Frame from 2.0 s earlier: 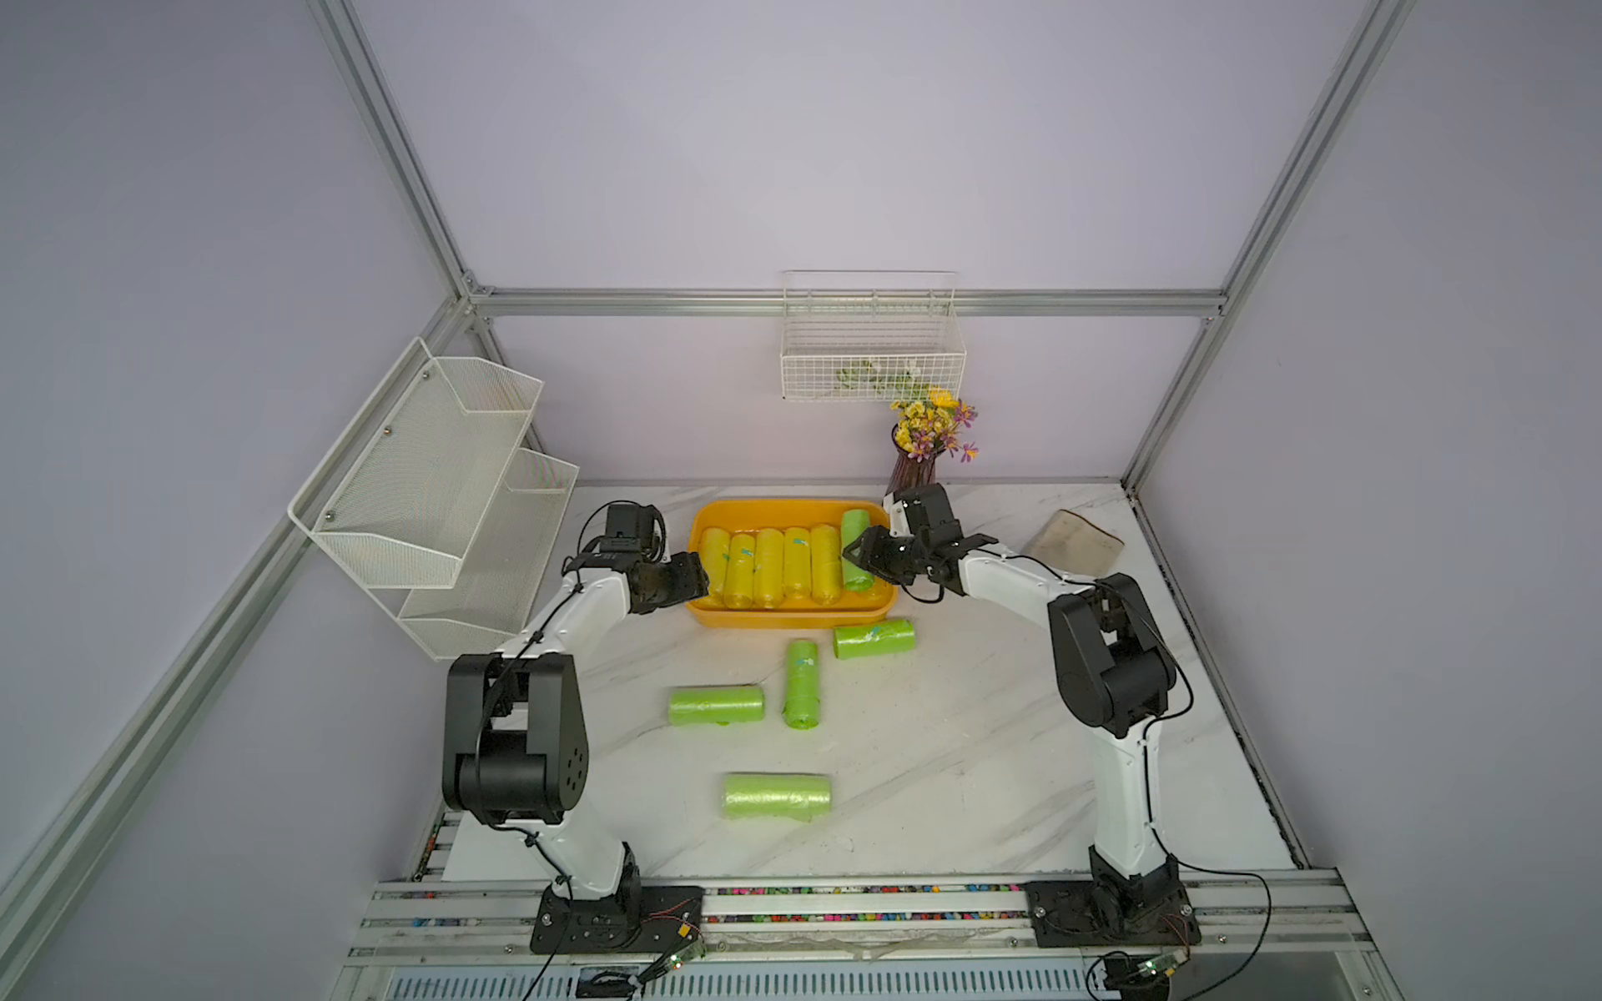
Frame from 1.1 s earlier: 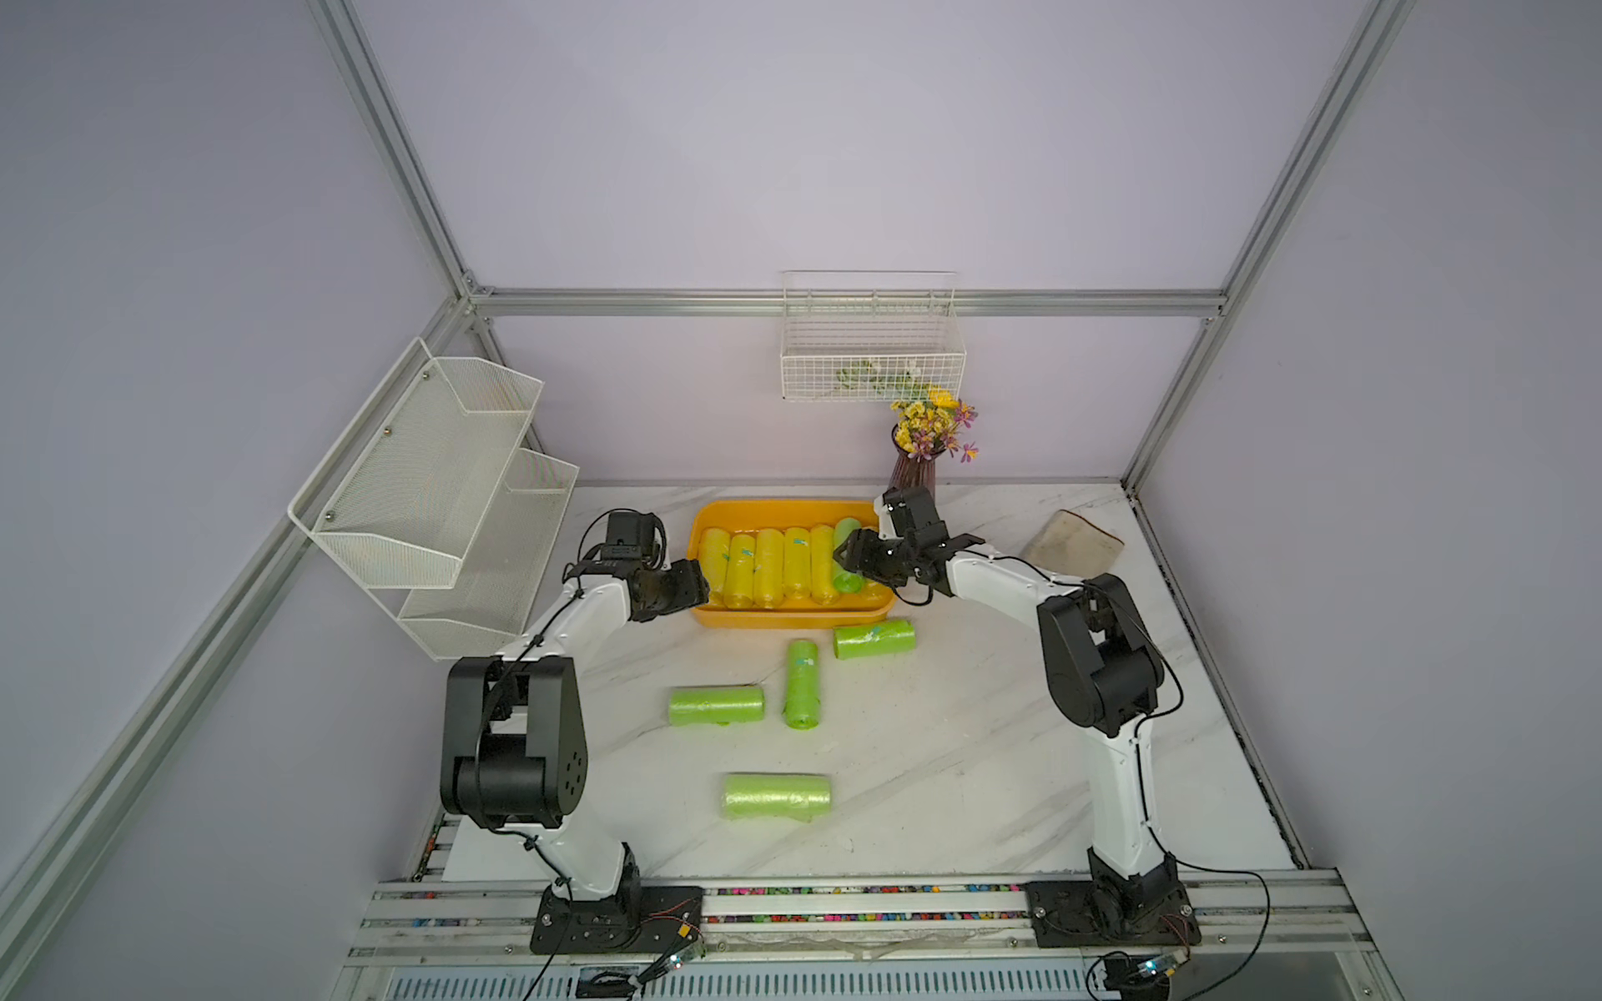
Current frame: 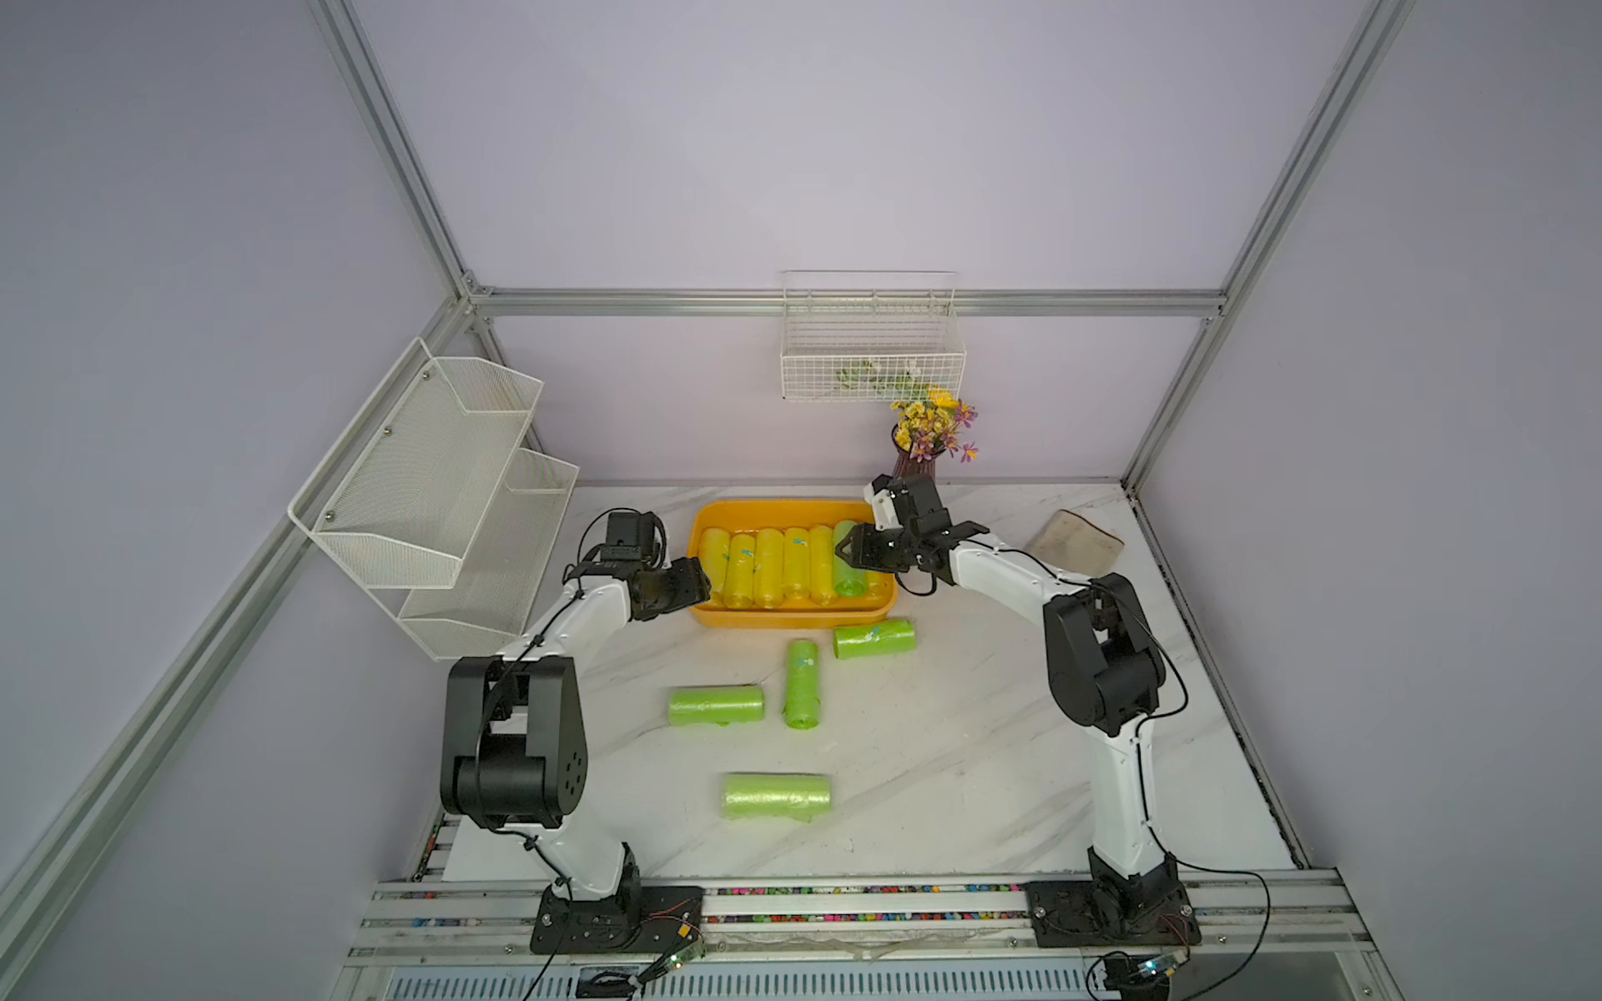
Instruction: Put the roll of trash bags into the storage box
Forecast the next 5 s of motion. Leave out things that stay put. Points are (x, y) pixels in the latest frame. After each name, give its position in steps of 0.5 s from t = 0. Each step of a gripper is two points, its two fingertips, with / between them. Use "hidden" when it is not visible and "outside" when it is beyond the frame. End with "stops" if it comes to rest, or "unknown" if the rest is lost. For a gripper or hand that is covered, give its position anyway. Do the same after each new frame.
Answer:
robot's left gripper: (674, 597)/(710, 584) (674, 598)/(710, 585) (674, 604)/(710, 591) (674, 604)/(710, 591) (674, 602)/(710, 589) (672, 600)/(709, 587) (672, 601)/(709, 588) (671, 602)/(710, 588) (684, 632)/(726, 622) (720, 657)/(766, 655) (777, 679)/(822, 681)
robot's right gripper: (836, 550)/(852, 553) (841, 559)/(857, 562) (842, 558)/(857, 560) (842, 565)/(855, 565) (844, 571)/(856, 570) (839, 555)/(852, 556) (839, 555)/(851, 556) (843, 537)/(858, 539) (875, 591)/(895, 590) (882, 637)/(902, 636) (901, 634)/(922, 634)

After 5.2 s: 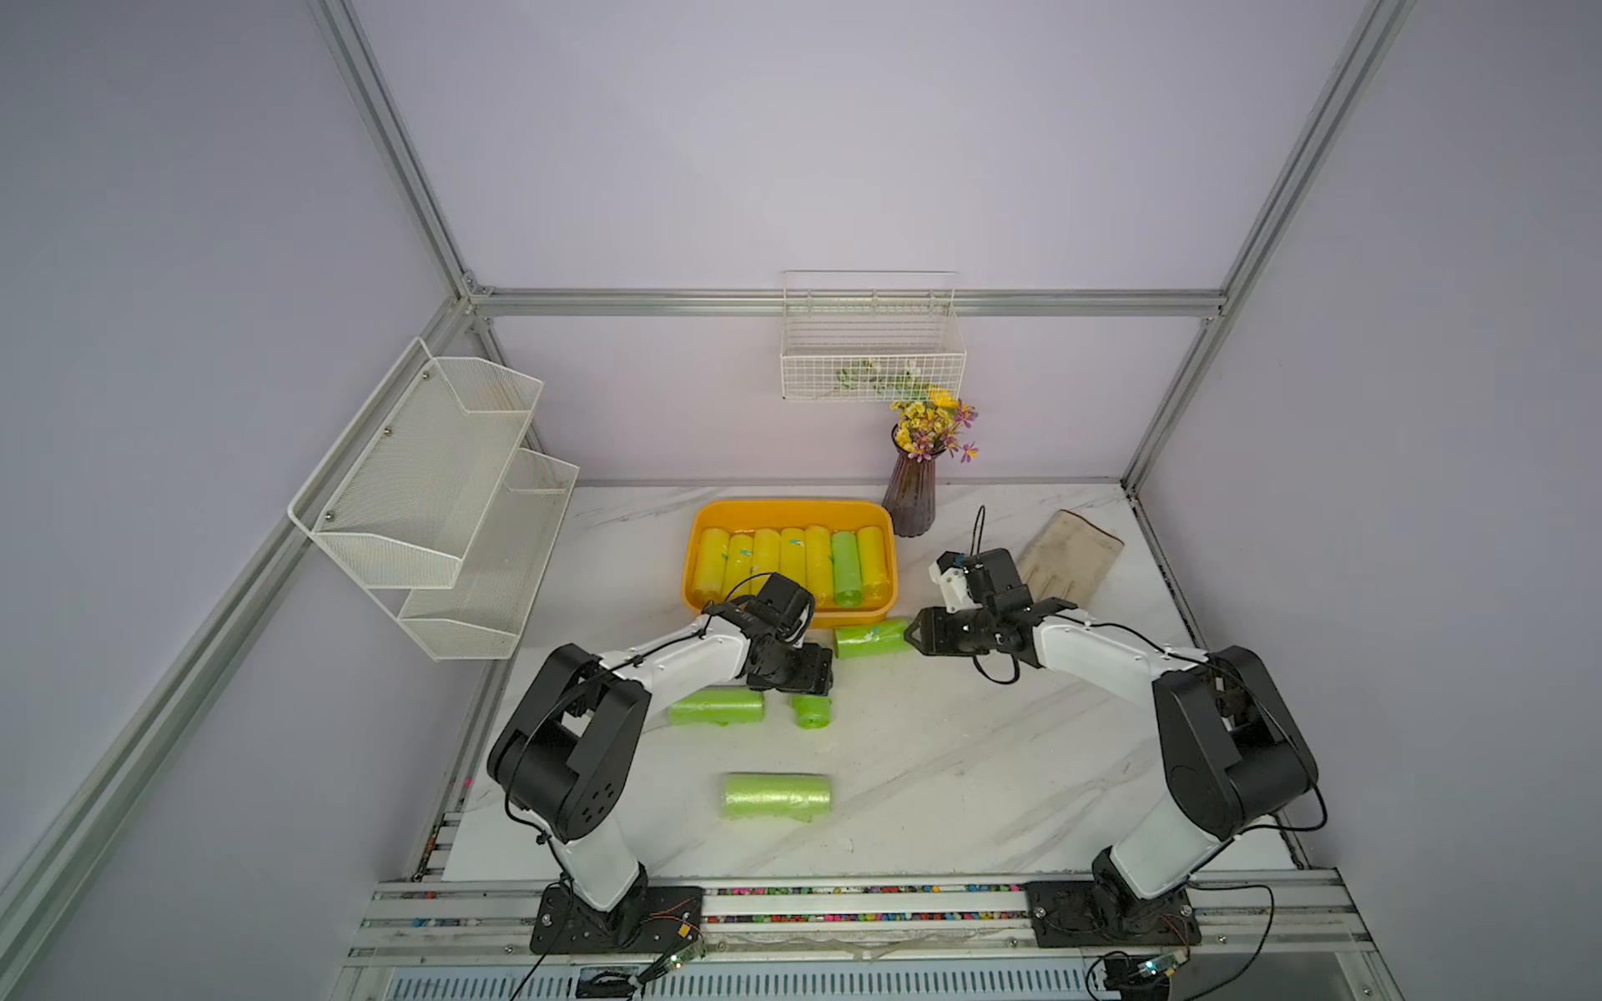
green trash bag roll: (811, 683) (809, 683) (809, 684) (806, 676) (796, 627) (782, 577) (757, 563) stops
robot's left gripper: (787, 681)/(831, 683) (796, 687)/(835, 688) (805, 688)/(830, 689) (811, 689)/(833, 690) (833, 656)/(854, 659) (780, 580)/(799, 578) (741, 557)/(761, 556) (742, 565)/(761, 563) (737, 564)/(762, 561) (732, 562)/(763, 557) (728, 550)/(762, 544)
robot's right gripper: (906, 635)/(927, 636) (909, 636)/(930, 637) (913, 635)/(933, 637) (917, 632)/(938, 634) (921, 628)/(941, 630) (925, 630)/(945, 633) (930, 628)/(950, 632) (936, 635)/(956, 639) stops

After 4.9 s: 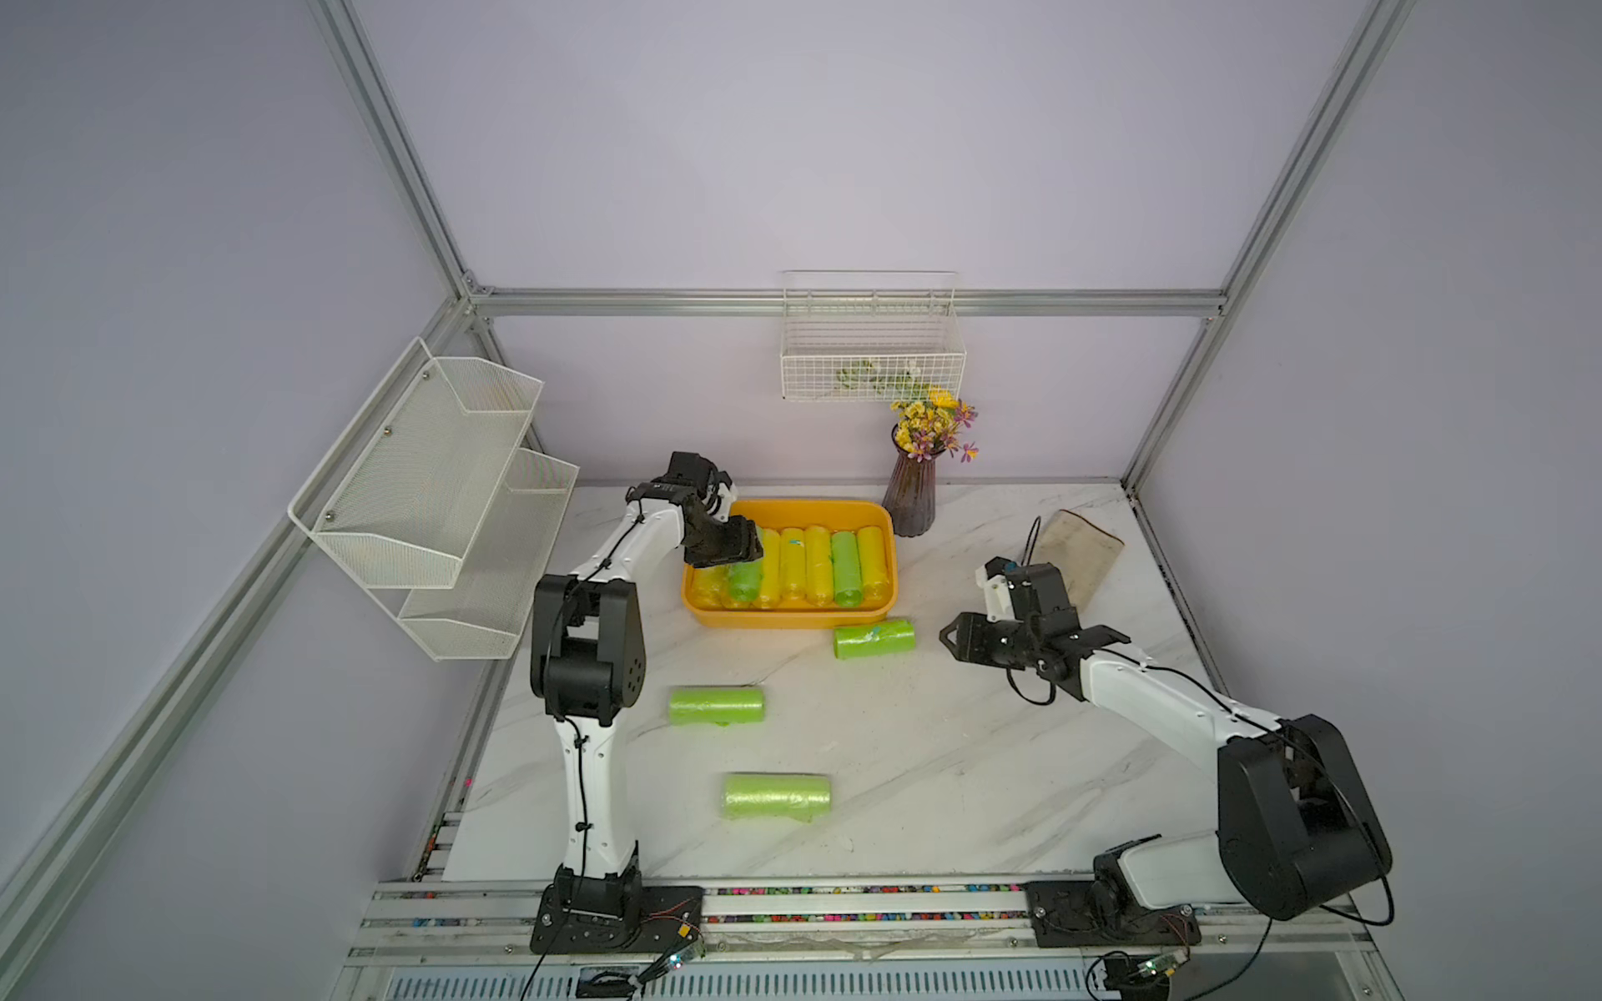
green trash bag roll: (716, 706) (716, 706) (716, 706) (716, 706) (716, 708) (721, 701) (736, 699) (745, 698) (742, 698) (750, 685) (774, 625)
robot's left gripper: (730, 557)/(763, 552) (710, 526)/(748, 520) (681, 554)/(719, 541) (662, 566)/(699, 549) stops
robot's right gripper: (942, 635)/(963, 639) (926, 631)/(948, 631) (853, 647)/(877, 636) (758, 695)/(779, 667) (720, 730)/(735, 692) (738, 711)/(747, 689) (772, 718)/(786, 686) (750, 718)/(766, 682) (752, 716)/(763, 692) (769, 722)/(779, 698) (782, 653)/(798, 634)

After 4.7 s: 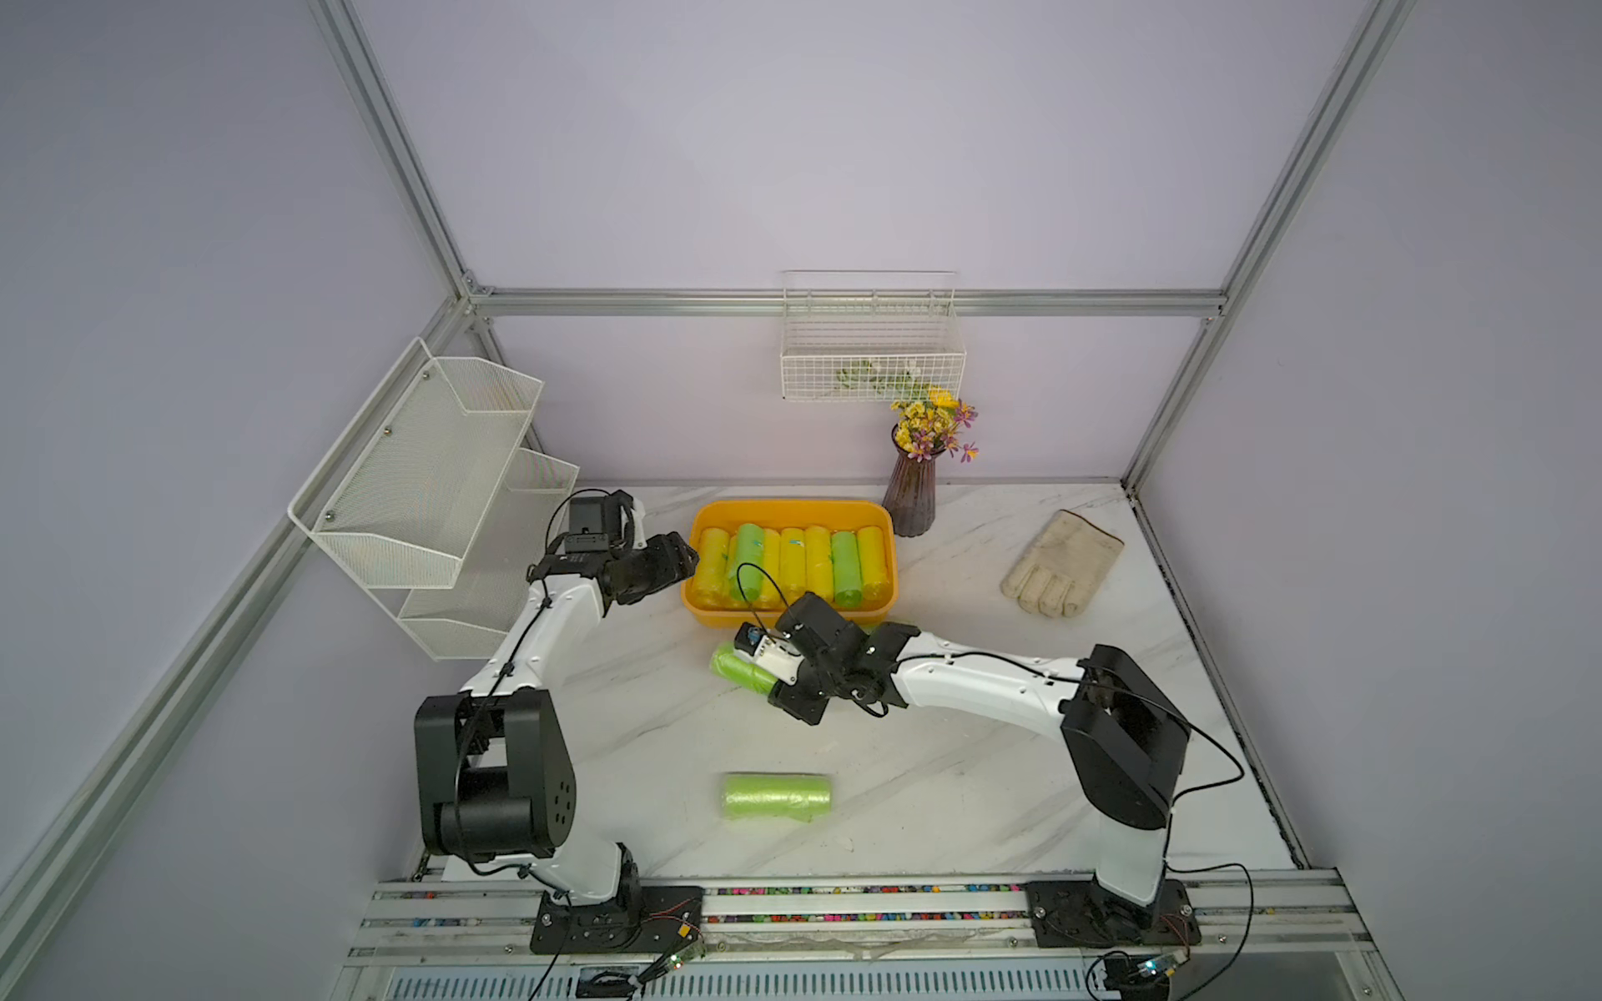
green trash bag roll: (756, 676) (786, 591) (802, 558) (800, 552) (798, 551) (790, 555) (782, 560) stops
robot's right gripper: (772, 700)/(784, 677) (787, 629)/(805, 615) (786, 583)/(804, 583) (787, 572)/(800, 580) (784, 568)/(796, 578) (775, 569)/(787, 579) (769, 572)/(785, 585) (766, 575)/(787, 588) (772, 569)/(795, 581) (784, 554)/(813, 560) (807, 654)/(836, 636)

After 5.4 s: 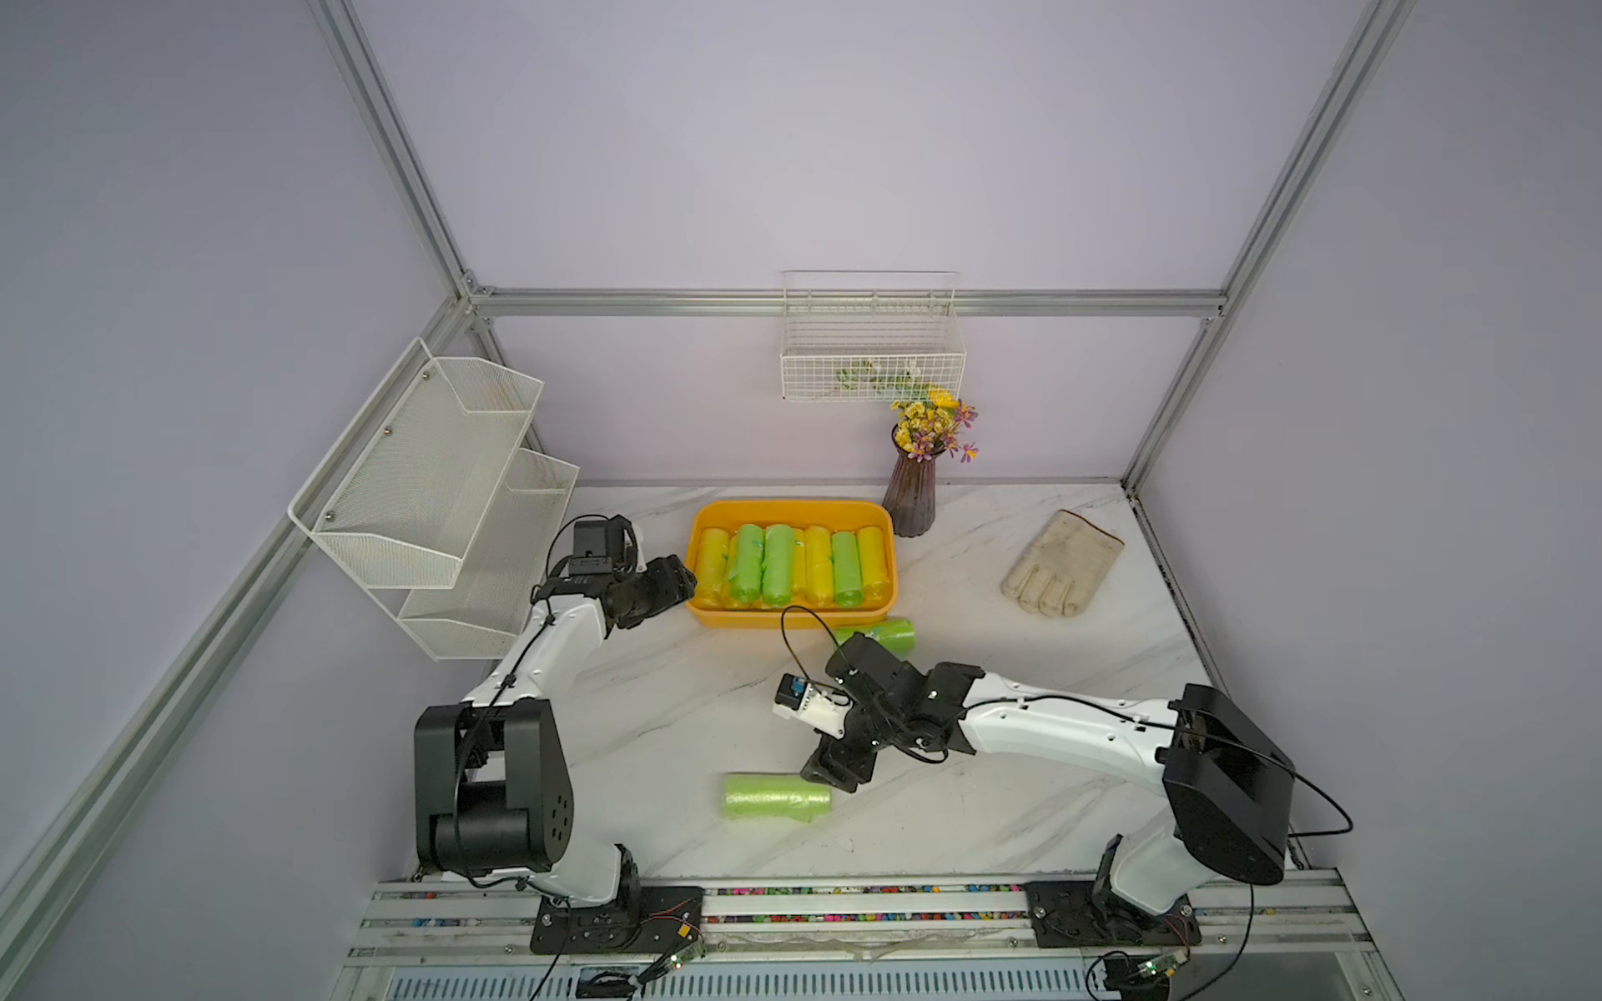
pale green trash bag roll: (776, 796) (776, 796) (782, 782) (805, 734) (818, 706) (817, 707) (820, 710) (819, 671) (833, 585) (829, 558) (817, 556)
robot's right gripper: (805, 776)/(818, 733) (789, 807)/(795, 764) (798, 788)/(801, 764) (831, 718)/(843, 697) (826, 723)/(844, 688) (825, 733)/(844, 695) (833, 728)/(845, 704) (828, 703)/(841, 680) (833, 617)/(851, 602) (820, 580)/(838, 580) (802, 571)/(816, 578)

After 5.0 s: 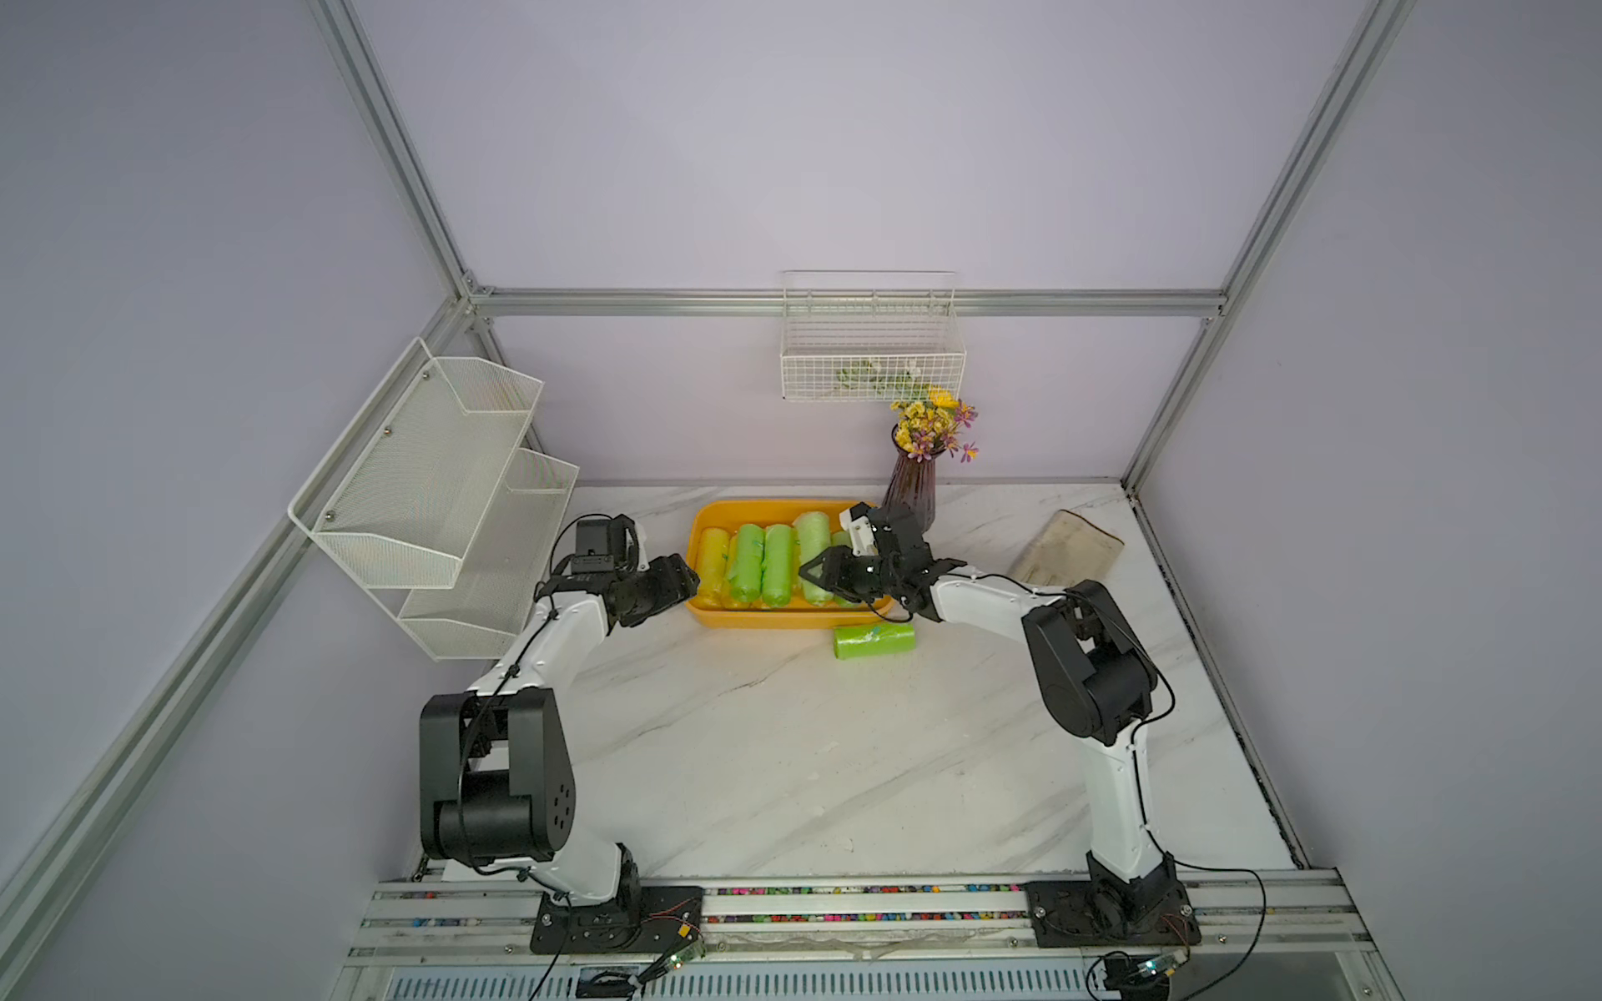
robot's right gripper: (801, 571)/(816, 578) (801, 576)/(815, 584) (797, 572)/(816, 584) (796, 573)/(818, 584) (808, 558)/(832, 569) (856, 560)/(888, 563) (898, 606)/(934, 606) (892, 622)/(924, 624) (882, 625)/(906, 627) (897, 666)/(921, 669) (894, 628)/(921, 627)

